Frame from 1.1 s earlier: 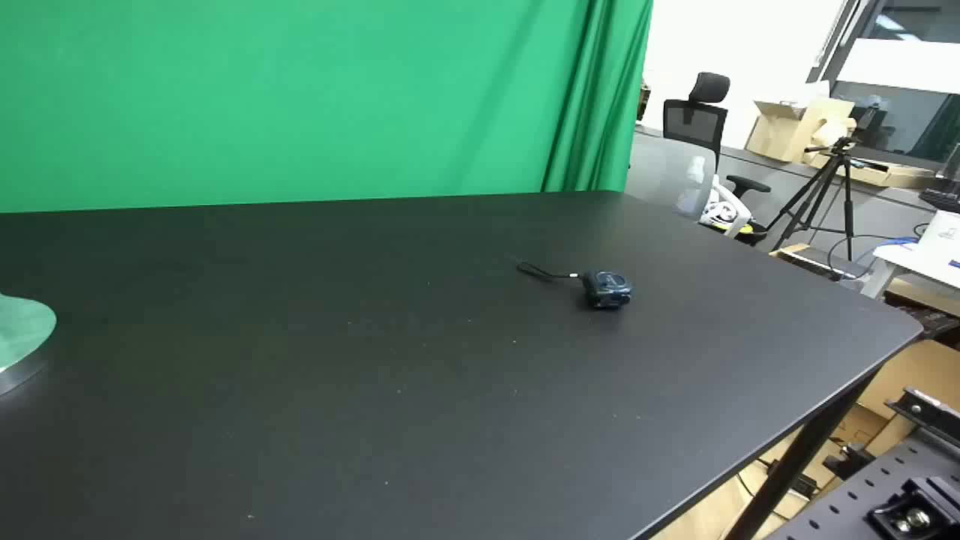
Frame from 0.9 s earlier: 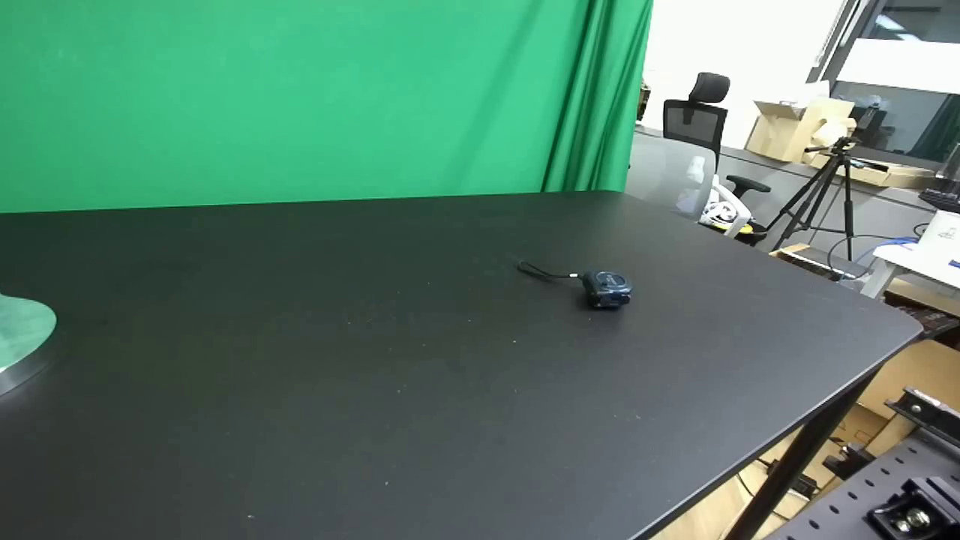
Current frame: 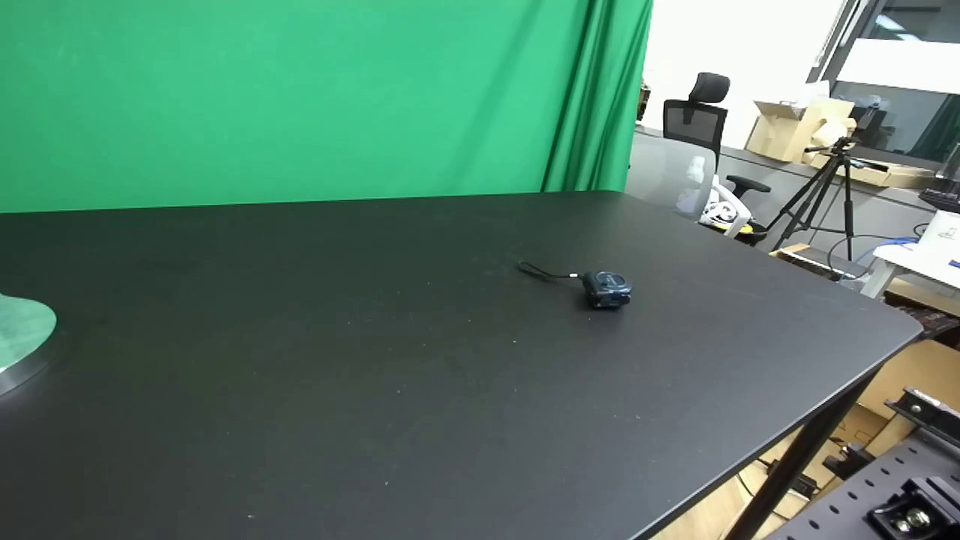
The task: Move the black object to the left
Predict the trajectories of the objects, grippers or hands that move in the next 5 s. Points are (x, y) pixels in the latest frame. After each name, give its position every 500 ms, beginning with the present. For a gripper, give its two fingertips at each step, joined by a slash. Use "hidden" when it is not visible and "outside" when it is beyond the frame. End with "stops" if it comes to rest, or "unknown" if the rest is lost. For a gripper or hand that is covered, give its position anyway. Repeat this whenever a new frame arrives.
black tape measure with wrist strap: (606, 289) (606, 289) (606, 289) (606, 289) (606, 289) (606, 289) (606, 289) (601, 287) (585, 279) (569, 271) (532, 277)
black two-finger gripper: outside outside (711, 94)/(785, 100) (689, 165)/(759, 169) (681, 162)/(751, 165) (644, 205)/(712, 209) (607, 249)/(672, 254) (577, 277)/(637, 283) (562, 275)/(614, 281) (547, 274)/(590, 278) (510, 282)/(548, 280)

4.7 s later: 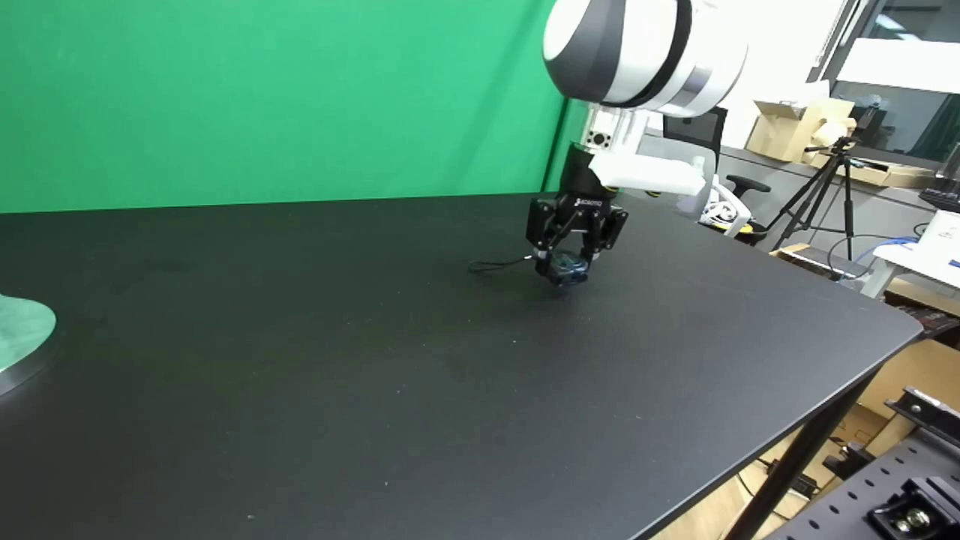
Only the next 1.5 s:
black tape measure with wrist strap: (564, 268) (516, 281) (482, 291) (485, 294)
black two-finger gripper: (542, 273)/(582, 278) (495, 286)/(531, 282) (462, 297)/(495, 286) (465, 303)/(499, 288)

